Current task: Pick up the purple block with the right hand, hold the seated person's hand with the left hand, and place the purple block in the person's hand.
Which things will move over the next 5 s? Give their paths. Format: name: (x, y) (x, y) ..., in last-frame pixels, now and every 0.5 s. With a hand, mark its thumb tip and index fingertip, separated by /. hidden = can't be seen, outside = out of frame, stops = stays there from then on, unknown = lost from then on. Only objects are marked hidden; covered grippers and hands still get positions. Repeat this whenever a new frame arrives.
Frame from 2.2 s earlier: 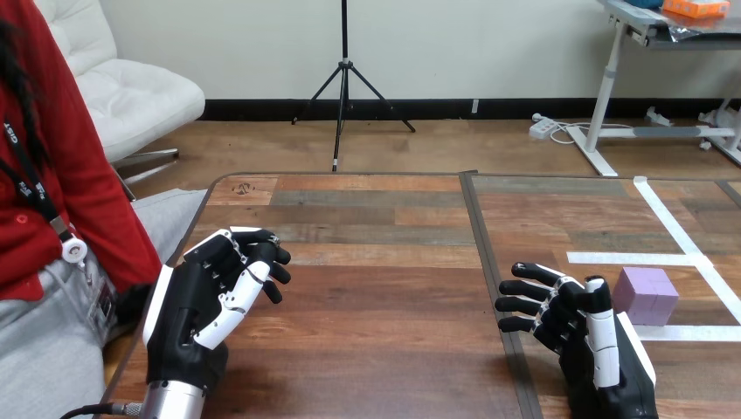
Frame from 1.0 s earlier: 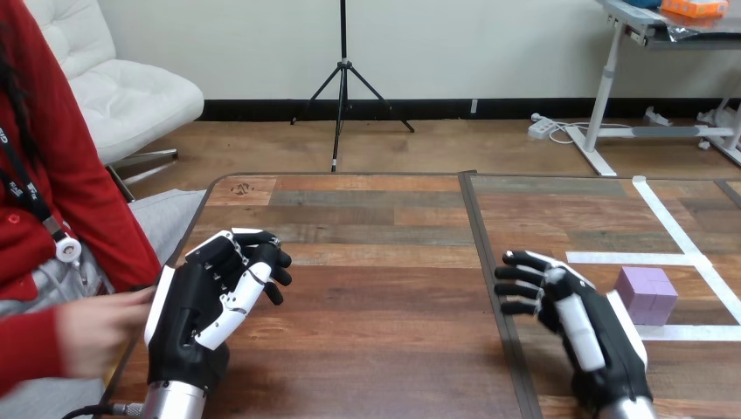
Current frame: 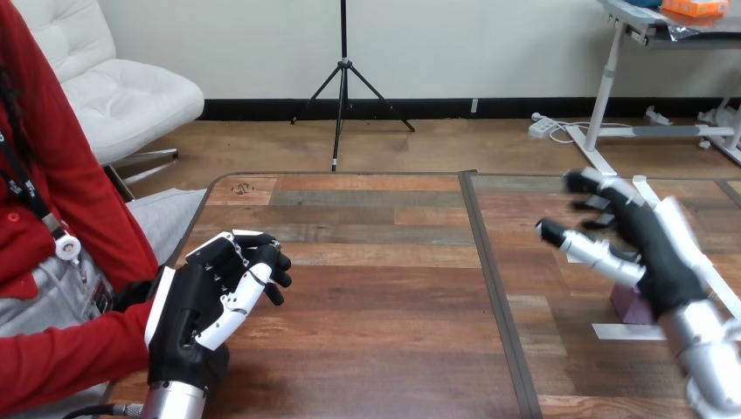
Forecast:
right robot hand: (538, 226)/(566, 179) (565, 188)/(615, 125) (573, 203)/(626, 138) (580, 231)/(635, 169) (589, 275)/(644, 222) (591, 286)/(644, 243) (593, 292)/(642, 250) (595, 297)/(640, 256) (599, 303)/(638, 262) (602, 308)/(636, 268) (600, 308)/(636, 273)

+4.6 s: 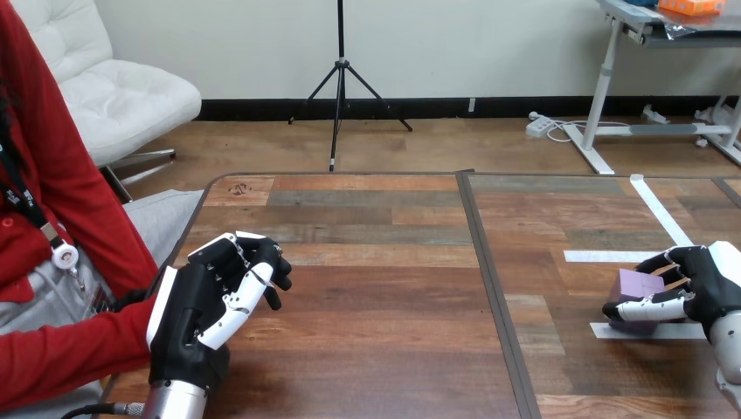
left robot hand: (272, 252)/(281, 248) (271, 252)/(281, 248) (273, 254)/(282, 250) (283, 268)/(286, 251) (299, 298)/(289, 248) (294, 322)/(283, 242) (282, 339)/(275, 234) (261, 336)/(266, 225) (245, 344)/(254, 232) (231, 357)/(241, 248) (225, 366)/(234, 261)
right robot hand: (603, 309)/(636, 270) (599, 308)/(636, 273) (596, 308)/(636, 275) (596, 308)/(635, 276) (595, 309)/(635, 276) (594, 310)/(633, 277) (592, 309)/(630, 277) (589, 306)/(628, 272) stops
person's hand: (222, 294)/(220, 313) (222, 294)/(220, 313) (223, 293)/(221, 312) (228, 288)/(226, 306) (237, 279)/(234, 295) (251, 279)/(247, 297) (269, 284)/(263, 305) (288, 295)/(280, 316) stops

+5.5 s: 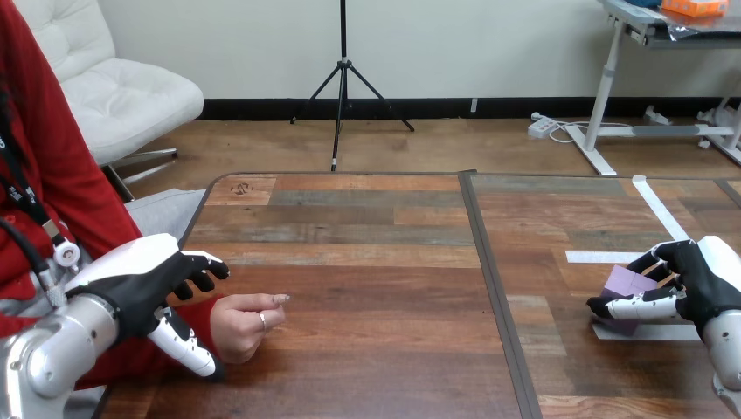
left robot hand: (219, 375)/(227, 273) (212, 369)/(220, 266) (205, 366)/(217, 266) (200, 369)/(212, 275) (195, 375)/(206, 289) (191, 375)/(203, 293) (185, 375)/(199, 294) (177, 380)/(191, 297) (171, 386)/(185, 302) stops
person's hand: (289, 297)/(280, 317) (288, 299)/(280, 317) (288, 300)/(279, 318) (295, 303)/(286, 321) (305, 308)/(294, 325) (311, 310)/(298, 328) (316, 312)/(303, 329) (320, 314)/(307, 332) stops

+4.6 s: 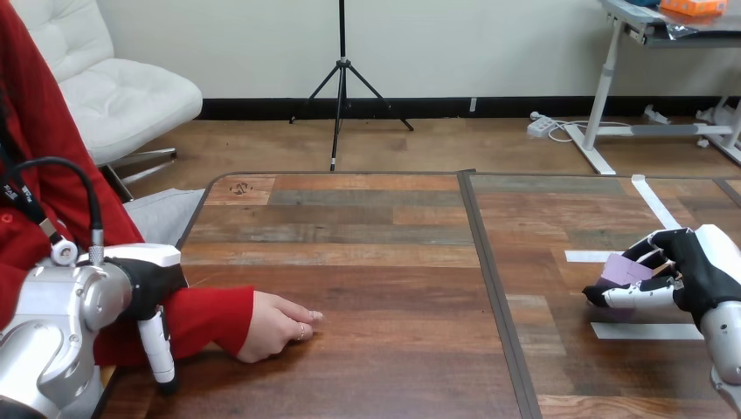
purple block: (623, 287) (623, 286) (622, 284) (622, 282) (623, 282) (624, 280) (624, 278) (621, 271) (615, 261) (606, 253) (594, 254)
left robot hand: (169, 390)/(182, 307) (175, 387)/(186, 304) (191, 376)/(199, 300) (191, 370)/(204, 296) (203, 360)/(213, 289) (203, 358)/(213, 288) (204, 358)/(213, 288) (210, 355)/(216, 286) (217, 348)/(221, 280) (226, 338)/(229, 271) (237, 333)/(238, 266)
right robot hand: (584, 292)/(622, 257) (584, 289)/(622, 256) (584, 287)/(621, 253) (584, 286)/(621, 252) (584, 286)/(622, 252) (585, 284)/(623, 250) (585, 282)/(623, 248) (582, 275)/(620, 241) (577, 266)/(615, 230) (569, 259)/(607, 222) (557, 259)/(594, 223)
person's hand: (322, 316)/(309, 333) (323, 315)/(309, 332) (322, 311)/(308, 330) (321, 311)/(308, 330) (324, 308)/(313, 325) (323, 304)/(313, 321) (323, 300)/(314, 318) (324, 299)/(317, 316) (325, 296)/(321, 312) (330, 282)/(341, 299) (339, 263)/(376, 289)

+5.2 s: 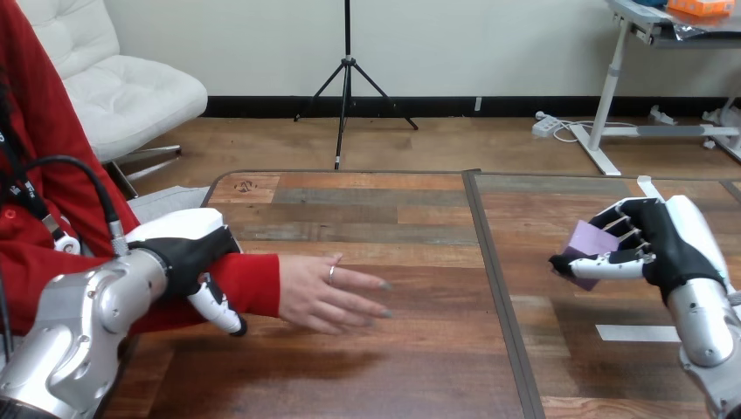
purple block: (588, 256) (563, 259) (534, 261) (498, 261) (471, 253) (451, 242) (436, 232) (428, 225) (419, 223) (411, 223) (403, 223)
left robot hand: (242, 332)/(242, 264) (256, 331)/(254, 260) (267, 329)/(262, 257) (273, 329)/(267, 257) (277, 329)/(271, 257) (280, 329)/(273, 257) (283, 328)/(275, 257) (286, 327)/(278, 255) (289, 324)/(281, 254) (292, 323)/(283, 252) (295, 321)/(286, 251)
right robot hand: (551, 260)/(588, 225) (527, 265)/(563, 227) (499, 268)/(534, 229) (465, 268)/(497, 228) (440, 263)/(470, 219) (422, 256)/(450, 209) (408, 249)/(434, 199) (398, 242)/(424, 192) (389, 240)/(413, 191) (383, 241)/(404, 191) (377, 241)/(396, 191)
person's hand: (342, 256)/(391, 286) (351, 250)/(408, 275) (360, 247)/(419, 270) (363, 250)/(423, 271) (368, 251)/(426, 264) (374, 249)/(427, 252) (381, 245)/(427, 239) (386, 238)/(426, 225) (388, 235)/(425, 218) (388, 231)/(422, 217) (388, 228)/(420, 216)

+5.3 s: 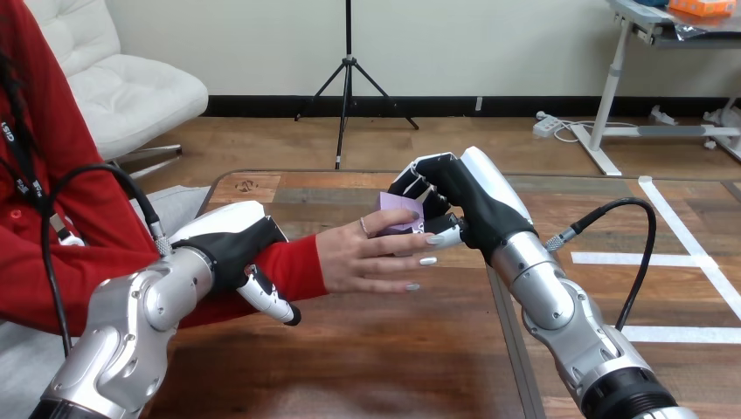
purple block: (398, 223) (398, 223) (397, 223) (398, 222) (401, 215) (404, 209) (409, 196) (408, 181) (366, 203) (323, 224) (289, 241)
left robot hand: (296, 319)/(287, 250) (296, 319)/(287, 249) (296, 318)/(286, 248) (298, 313)/(288, 244) (314, 291)/(299, 226) (329, 270)/(311, 209) (343, 241)/(320, 184) (352, 210)/(324, 153) (348, 215)/(317, 143) (343, 220)/(309, 133) (339, 223)/(303, 125)
right robot hand: (373, 242)/(390, 191) (372, 242)/(389, 191) (372, 243)/(388, 191) (372, 243)/(387, 190) (375, 243)/(391, 184) (378, 243)/(394, 178) (385, 238)/(408, 169) (400, 229)/(433, 161) (419, 236)/(443, 173) (438, 243)/(454, 186) (454, 249)/(462, 196)
person's hand: (388, 226)/(418, 215) (388, 226)/(418, 215) (388, 226)/(417, 215) (389, 224)/(417, 212) (393, 218)/(421, 196) (397, 211)/(424, 181) (403, 208)/(428, 164) (403, 210)/(424, 155) (361, 220)/(383, 187) (318, 230)/(343, 219) (285, 237)/(310, 245)

